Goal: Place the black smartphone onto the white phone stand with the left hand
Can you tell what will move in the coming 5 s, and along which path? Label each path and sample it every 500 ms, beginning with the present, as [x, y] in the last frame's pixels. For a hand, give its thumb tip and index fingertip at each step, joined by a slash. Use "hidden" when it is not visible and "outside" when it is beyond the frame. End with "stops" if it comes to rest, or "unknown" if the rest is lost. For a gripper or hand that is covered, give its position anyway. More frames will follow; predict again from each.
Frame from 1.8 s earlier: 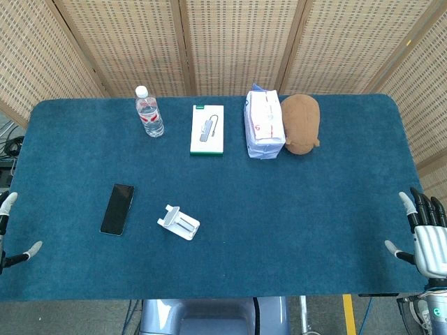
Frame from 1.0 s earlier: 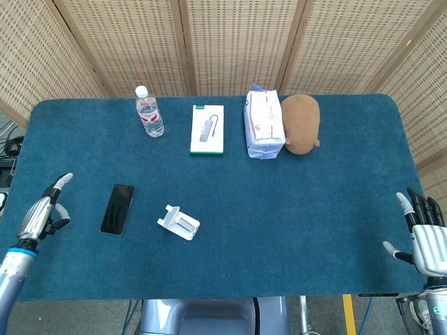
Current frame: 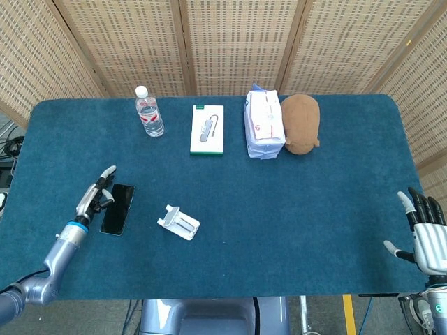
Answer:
black smartphone: [117, 209] [119, 210] [124, 213] [129, 220] [127, 225] stops
left hand: [103, 190]/[115, 167] [106, 195]/[118, 172] [116, 200]/[129, 178] [129, 210]/[146, 188] [134, 220]/[153, 198] [143, 236]/[149, 194] [132, 237]/[131, 192] [130, 239]/[130, 199] [132, 241]/[132, 207] [133, 241]/[133, 209] [133, 240]/[133, 212]

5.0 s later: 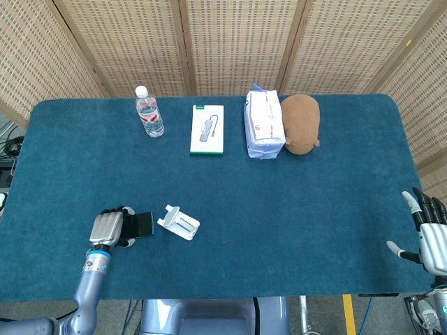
black smartphone: [127, 226] [128, 226] [128, 224] [130, 215] [138, 201] [156, 203] [171, 208] [170, 212] [170, 213] [172, 211] [174, 211]
left hand: [133, 240]/[133, 212] [134, 240]/[133, 212] [135, 238]/[133, 211] [135, 229]/[132, 202] [143, 215]/[140, 185] [158, 218]/[161, 187] [169, 224]/[177, 193] [168, 228]/[176, 198] [167, 228]/[176, 199] [169, 226]/[178, 197] [171, 226]/[181, 198]
right hand: [388, 242]/[404, 193] [388, 242]/[404, 193] [388, 242]/[404, 193] [387, 243]/[403, 193] [386, 242]/[401, 192] [387, 238]/[401, 190] [390, 234]/[404, 187] [390, 234]/[405, 187] [391, 234]/[406, 187] [394, 233]/[409, 187] [397, 234]/[413, 187]

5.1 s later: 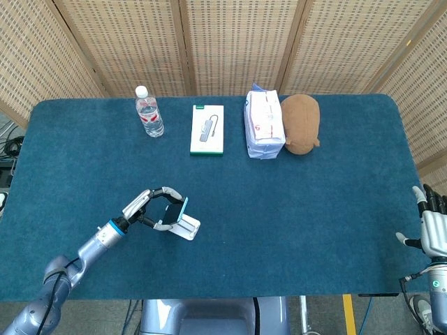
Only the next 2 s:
left hand: [172, 227]/[181, 198] [170, 228]/[178, 199] [170, 226]/[174, 184] [166, 225]/[167, 173] [161, 224]/[159, 170]

